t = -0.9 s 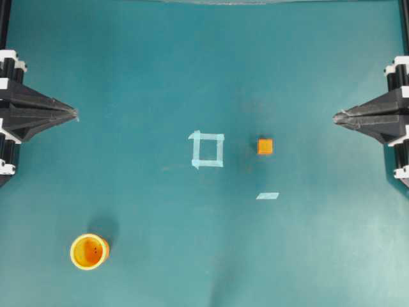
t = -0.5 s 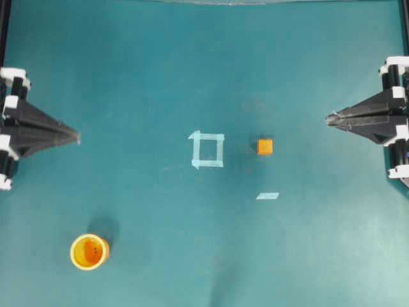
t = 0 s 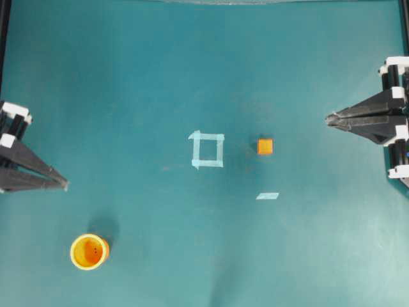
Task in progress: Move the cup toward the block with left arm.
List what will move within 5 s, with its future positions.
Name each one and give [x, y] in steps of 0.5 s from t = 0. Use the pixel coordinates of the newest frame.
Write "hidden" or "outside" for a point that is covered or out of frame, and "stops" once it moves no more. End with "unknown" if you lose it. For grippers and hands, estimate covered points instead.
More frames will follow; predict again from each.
orange plastic cup: [89, 251] [89, 251] [89, 251] [89, 251] [89, 251] [89, 251] [89, 251] [94, 256] [100, 258] [104, 258] [105, 256]
robot's left gripper: [54, 178] [53, 192] [59, 203] [49, 209] [61, 227] [62, 243] [69, 246] [83, 254] [95, 257] [106, 259] [106, 259]

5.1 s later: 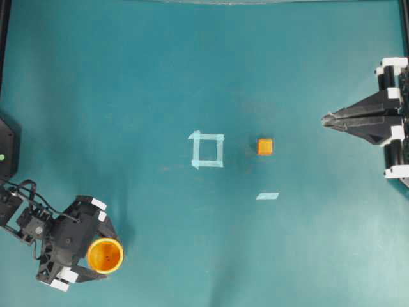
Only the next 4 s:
orange plastic cup: [105, 255] [117, 236] [150, 202] [183, 175] [214, 148] [225, 146] [238, 141] [246, 136] [251, 135]
robot's left gripper: [106, 258] [119, 238] [155, 182] [188, 169] [214, 153] [224, 150] [239, 144] [246, 141] [257, 139]

